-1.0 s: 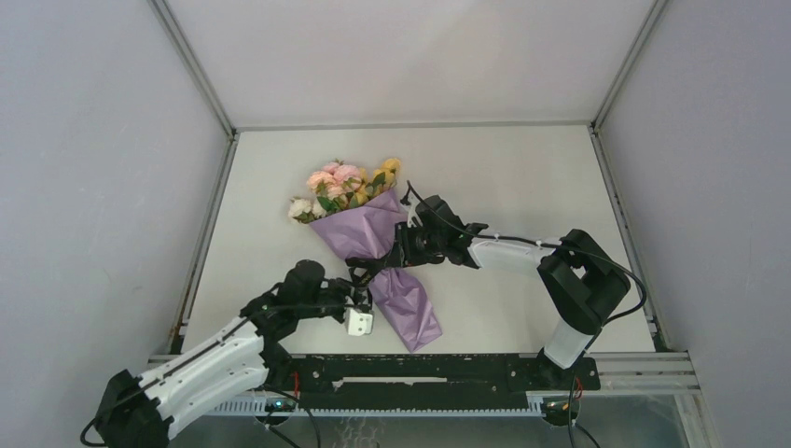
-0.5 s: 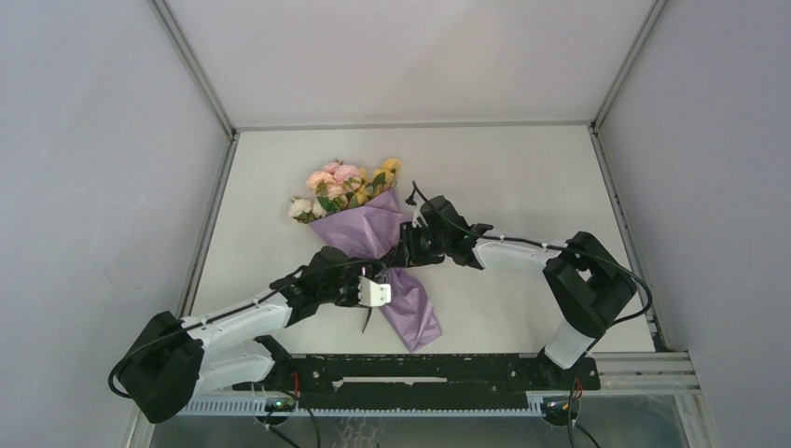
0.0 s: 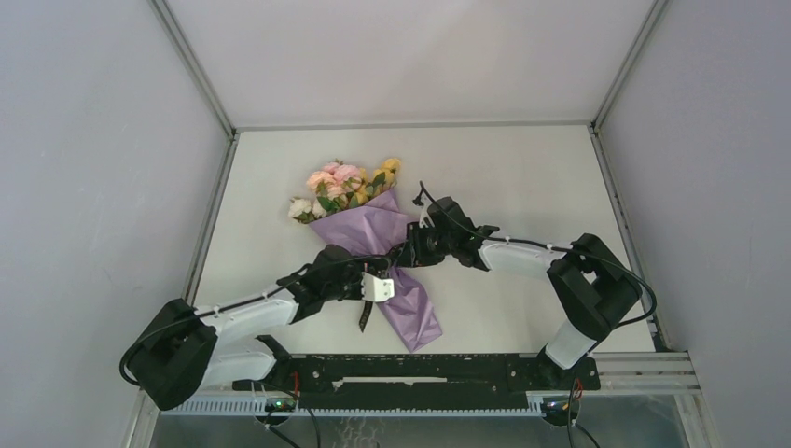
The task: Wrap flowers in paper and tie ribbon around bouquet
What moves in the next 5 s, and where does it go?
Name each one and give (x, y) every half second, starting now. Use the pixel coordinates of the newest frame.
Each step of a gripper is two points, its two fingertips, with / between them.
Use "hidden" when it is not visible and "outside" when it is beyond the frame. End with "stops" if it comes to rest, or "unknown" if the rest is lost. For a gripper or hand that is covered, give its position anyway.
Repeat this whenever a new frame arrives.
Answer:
robot's left gripper: (364, 274)/(364, 279) (362, 285)/(362, 285) (348, 317)/(348, 317) (347, 313)/(341, 322) (341, 253)/(337, 281) (351, 262)/(351, 262) (358, 236)/(358, 236) (360, 225)/(360, 225) (360, 222)/(359, 229) (331, 202)/(339, 234) (283, 214)/(314, 234)
robot's right gripper: (399, 262)/(405, 261) (400, 259)/(406, 258) (417, 235)/(431, 235) (411, 246)/(425, 250) (407, 253)/(419, 258) (413, 257)/(413, 257) (418, 280)/(418, 280) (427, 312)/(427, 312) (425, 315)/(427, 315) (432, 268)/(440, 267) (390, 289)/(395, 288)

